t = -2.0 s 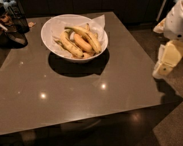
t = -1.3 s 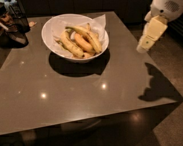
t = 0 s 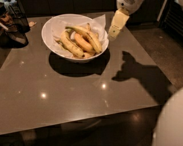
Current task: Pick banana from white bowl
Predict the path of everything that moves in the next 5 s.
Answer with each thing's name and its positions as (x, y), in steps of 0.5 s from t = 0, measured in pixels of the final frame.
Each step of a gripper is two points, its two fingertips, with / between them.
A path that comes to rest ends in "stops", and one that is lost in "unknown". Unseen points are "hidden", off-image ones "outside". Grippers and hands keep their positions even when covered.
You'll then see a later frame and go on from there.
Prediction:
robot gripper: (111, 39)/(116, 15) (105, 36)/(110, 15) (99, 34)/(104, 14) (93, 32)/(98, 14) (90, 30)/(94, 14) (87, 30)/(91, 15) (85, 32)/(90, 18) (83, 35)/(88, 22) (83, 37)/(88, 25) (84, 39)/(88, 29) (85, 39)/(89, 31)

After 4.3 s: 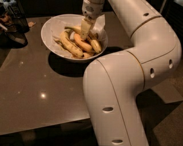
long yellow banana: (88, 37) (88, 37) (88, 36) (89, 36) (90, 35) (91, 34) (91, 34) (91, 36) (90, 36) (90, 39) (88, 42)
robot gripper: (83, 39)/(88, 28) (85, 39)/(89, 31) (86, 39)/(89, 31) (87, 38)/(90, 31) (88, 37)/(90, 30) (89, 36)/(91, 30) (89, 35)/(91, 29) (88, 38)/(92, 31) (88, 38)/(91, 31) (88, 40)/(91, 33) (87, 43)/(90, 36)

